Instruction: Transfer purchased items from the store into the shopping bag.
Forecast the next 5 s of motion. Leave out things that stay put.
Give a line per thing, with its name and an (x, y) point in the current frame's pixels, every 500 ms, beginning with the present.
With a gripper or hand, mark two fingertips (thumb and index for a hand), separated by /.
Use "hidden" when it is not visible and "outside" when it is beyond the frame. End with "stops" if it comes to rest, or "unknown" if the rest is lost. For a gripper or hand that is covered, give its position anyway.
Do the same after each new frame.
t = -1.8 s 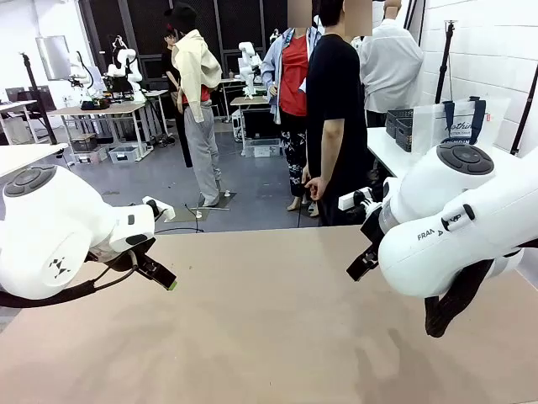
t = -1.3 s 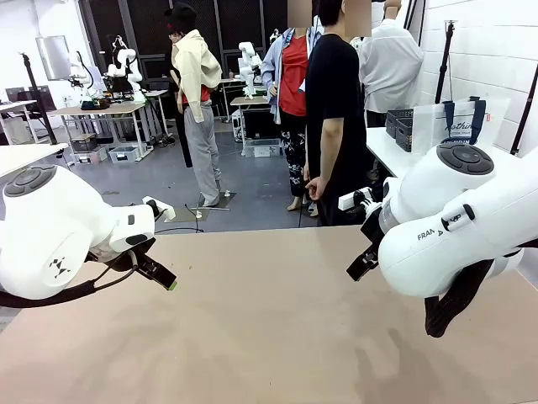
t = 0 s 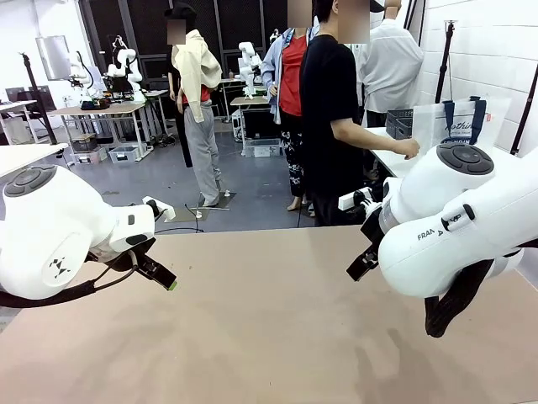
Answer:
translucent shopping bag with navy handles: (459, 135) (453, 134) (429, 131) (400, 130) (368, 146) (323, 178) (296, 216) (284, 246) (281, 257) stops
hand on the left: (417, 146)/(414, 156) (415, 143)/(425, 150) (391, 141)/(402, 146) (360, 143)/(372, 146) (326, 155)/(336, 160) (299, 166)/(300, 181) (277, 185)/(277, 205) (259, 207)/(260, 227) (251, 215)/(252, 235) (265, 212)/(263, 228) (292, 208)/(286, 217)
hand on the right: outside (368, 153)/(371, 164) (380, 151)/(382, 159) outside outside (338, 180)/(338, 192) (324, 215)/(326, 234) (313, 243)/(318, 267) (307, 231)/(316, 259) (319, 217)/(329, 241) (343, 216)/(350, 230)
robot's left gripper: (172, 287)/(146, 271) (172, 287)/(146, 271) (172, 287)/(146, 271) (172, 287)/(146, 271) (172, 287)/(146, 271) (172, 287)/(146, 271) (172, 287)/(146, 271) (172, 287)/(146, 271) (175, 289)/(149, 273) (184, 278)/(159, 264) (195, 228)/(169, 220)
robot's right gripper: (380, 258)/(352, 278) (380, 258)/(352, 278) (380, 258)/(352, 278) (380, 258)/(352, 278) (380, 258)/(352, 278) (380, 258)/(352, 278) (380, 258)/(352, 278) (380, 258)/(352, 278) (374, 259)/(346, 279) (359, 248)/(333, 265) (362, 189)/(335, 202)

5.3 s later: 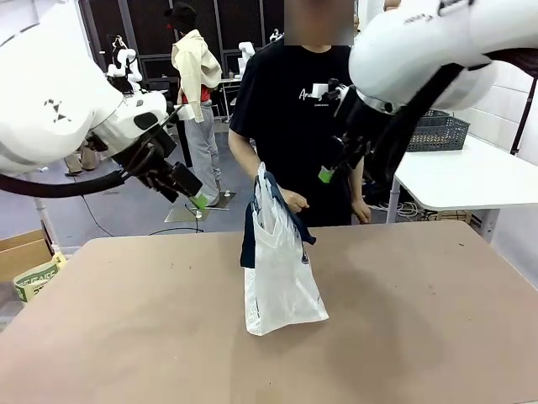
dark gray plastic basket: (431, 134) (431, 134) (431, 134) (431, 134) (431, 134) (431, 134) (429, 137) (426, 141) (423, 146) (411, 157) (392, 172)
hand on the left: (308, 205)/(300, 210) (319, 208)/(314, 214) (323, 219)/(319, 226) outside outside outside outside outside (401, 146)/(410, 154) (384, 151)/(392, 160) (356, 158)/(360, 169)
hand on the right: (357, 215)/(363, 223) (349, 210)/(355, 219) outside (370, 190)/(366, 200) (382, 166)/(378, 183) (398, 136)/(392, 162) (400, 125)/(398, 149) (394, 127)/(397, 142) (387, 129)/(396, 136) (376, 134)/(386, 140) (361, 142)/(370, 153)
robot's left gripper: (203, 207)/(177, 200) (205, 217)/(178, 210) (228, 209)/(198, 209) (230, 209)/(200, 209) (242, 212)/(208, 215) (250, 207)/(216, 213) (259, 206)/(226, 213) (266, 205)/(233, 213) (265, 195)/(232, 204) (267, 199)/(234, 208) (260, 210)/(232, 214)
robot's right gripper: (350, 168)/(323, 180) (355, 172)/(328, 183) (323, 172)/(293, 179) (318, 167)/(288, 173) (312, 167)/(281, 173) (295, 177)/(263, 182) (294, 188)/(262, 194) (298, 191)/(266, 197) (300, 190)/(268, 194) (303, 191)/(270, 196) (297, 194)/(272, 200)

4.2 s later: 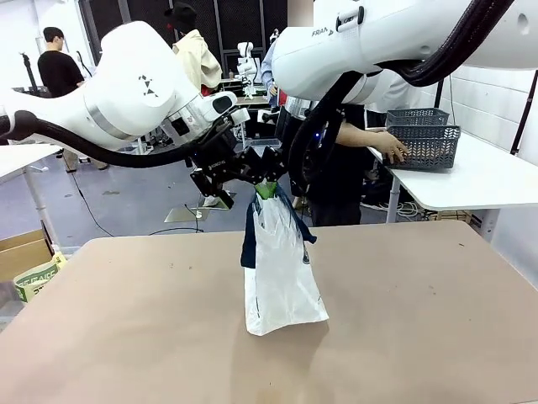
translucent shopping bag with navy handles: (281, 258) (280, 257) (279, 256) (277, 253) (272, 249) (266, 247) stops
dark gray plastic basket: (422, 147) (403, 163) (384, 178) (388, 198) (408, 223) (422, 250) (428, 270) stops
brown spiral notebook: hidden hidden (366, 182) (375, 194) (391, 215) (402, 240) (406, 260) (407, 261) (404, 256) (400, 249) (380, 247)
beige tape roll: hidden hidden (388, 199) (398, 217) (417, 247) (432, 281) (440, 309) stops
hand on the left: (401, 146)/(410, 154) (373, 154)/(379, 163) (345, 161)/(348, 173) (343, 175)/(343, 189) (358, 188)/(356, 207) (366, 200)/(364, 225) (367, 216)/(365, 245) (368, 218)/(362, 243) (382, 210)/(373, 238) (400, 201)/(387, 233) (375, 212)/(373, 234)
hand on the right: (384, 130)/(395, 133) (370, 137)/(379, 145) (355, 145)/(364, 158) (361, 157)/(367, 172) (380, 174)/(383, 189) (392, 192)/(392, 208) (395, 207)/(393, 224) (403, 231)/(425, 246) (405, 228)/(427, 241) (405, 217)/(419, 228) (413, 241)/(424, 251)
robot's left gripper: (267, 198)/(234, 207) (266, 202)/(233, 210) (256, 211)/(235, 214) (240, 215)/(234, 215) (207, 221)/(206, 221) (195, 226)/(195, 226) (190, 227)/(190, 227) (199, 224)/(199, 224) stops
robot's right gripper: (302, 191)/(269, 196) (303, 191)/(271, 197) (293, 198)/(274, 203) (298, 204)/(296, 205) (318, 201)/(317, 201) (325, 199)/(325, 199) (325, 193)/(325, 193) (319, 200)/(319, 200) stops

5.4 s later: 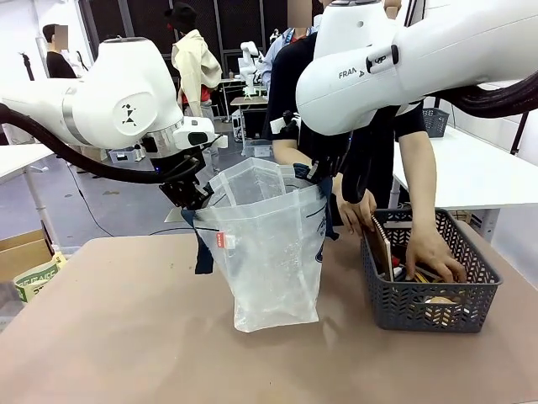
brown spiral notebook: (378, 247) (394, 244) (381, 216) (368, 189) (324, 152) (264, 126) (265, 167) (272, 228) (273, 280) stops
black scissors: (427, 274) (429, 277) (430, 259) (431, 242) (405, 194) hidden hidden hidden hidden (250, 171) (264, 216)
thin white pen: (430, 274) hidden hidden (448, 215) (418, 180) hidden hidden hidden hidden (262, 149) hidden
slim yellow utility knife: (425, 282) (427, 286) (424, 295) (421, 304) stops
hand on the left: (374, 210)/(373, 231) (372, 205)/(374, 224) (357, 187)/(359, 203) (341, 169)/(344, 183) (299, 143)/(303, 153) (244, 120)/(236, 136) (243, 151)/(233, 161) (252, 174)/(239, 192) (250, 164)/(239, 182) (235, 129)/(226, 136) (268, 141)/(264, 150)
hand on the right: (409, 277)/(448, 281) (422, 274)/(440, 281) (424, 245)/(439, 250) (426, 217)/(437, 219) (407, 179)/(415, 179) (359, 145)/(364, 153) (358, 145)/(362, 153) outside outside (256, 131)/(254, 123) (312, 166)/(314, 165)

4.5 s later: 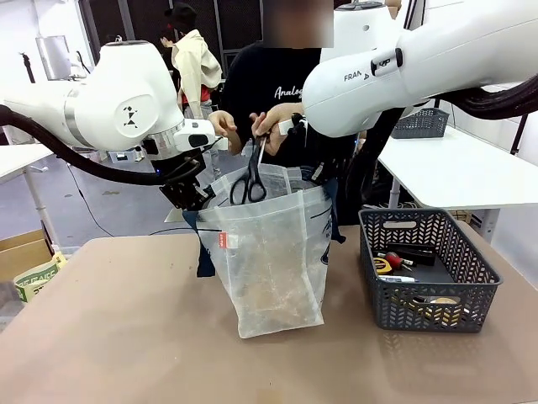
black scissors: (250, 171) (264, 216) (277, 262) (288, 298) stops
white marker with blue tip: (396, 279) (396, 279) (396, 279) (396, 279) (396, 279) (396, 279) hidden (407, 264) (410, 261) (423, 263) (431, 259)
stubby red screwdriver: (396, 262) (396, 262) (396, 262) (396, 262) (396, 262) hidden (414, 273) hidden (414, 274) (414, 274) hidden
yellow tape measure: (381, 266) (381, 266) (381, 266) (381, 266) (381, 266) hidden hidden hidden hidden (401, 275) (397, 273)
hand on the left: (235, 129)/(226, 136) (268, 141)/(264, 150) (302, 154)/(302, 164) (348, 188)/(347, 198) (405, 263)/(394, 272) (409, 273)/(405, 282) (412, 271)/(410, 282) (412, 264)/(408, 277) (420, 265)/(412, 279) (437, 269)/(428, 281) (441, 266)/(432, 281)
hand on the right: (256, 131)/(254, 123) (312, 166)/(314, 165) (367, 200)/(374, 207) (412, 237)/(424, 248) (414, 263)/(427, 269) (412, 260)/(424, 268) (408, 256)/(420, 268) (411, 254)/(424, 266) (412, 251)/(426, 260) (416, 249)/(433, 258) (415, 244)/(433, 253)

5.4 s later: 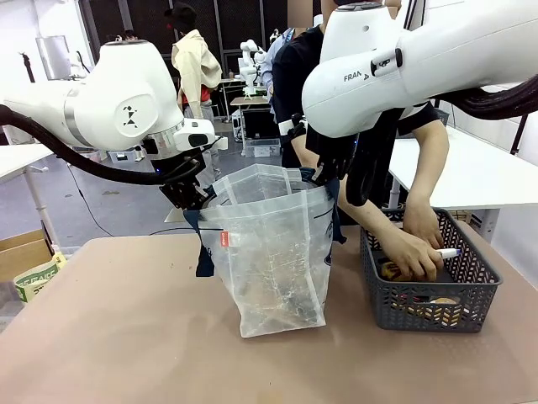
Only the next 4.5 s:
black stapler: (416, 246) (423, 213) hidden (282, 130) (268, 173) (283, 315) stops
white marker with blue tip: (435, 254) (403, 166) (276, 114) (250, 150) (240, 182) hidden hidden hidden hidden hidden
white marker with black cap: hidden (425, 221) hidden (267, 167) hidden hidden hidden hidden hidden hidden
slim yellow utility knife: (420, 308) (420, 308) (420, 308) (420, 308) (420, 308) (420, 308) (420, 308) (420, 308) (430, 299) (428, 284)
beige tape roll: (443, 311) (443, 311) (443, 311) (443, 311) (443, 311) (443, 311) (443, 311) (443, 311) (443, 300) hidden
hand on the left: (441, 260)/(434, 279) (412, 177)/(403, 193) (284, 112)/(277, 135) (260, 147)/(249, 165) (249, 179)/(234, 189) (262, 143)/(251, 155) (366, 188)/(357, 196) (406, 262)/(394, 265) (408, 272)/(396, 277) (407, 259)/(397, 267)
hand on the right: (410, 237)/(432, 249) (411, 211)/(434, 227) outside (280, 139)/(284, 150) (268, 156)/(256, 148) (291, 100)/(277, 120) (402, 206)/(404, 214) (423, 278)/(436, 289) (423, 289)/(432, 301) (420, 280)/(432, 290)

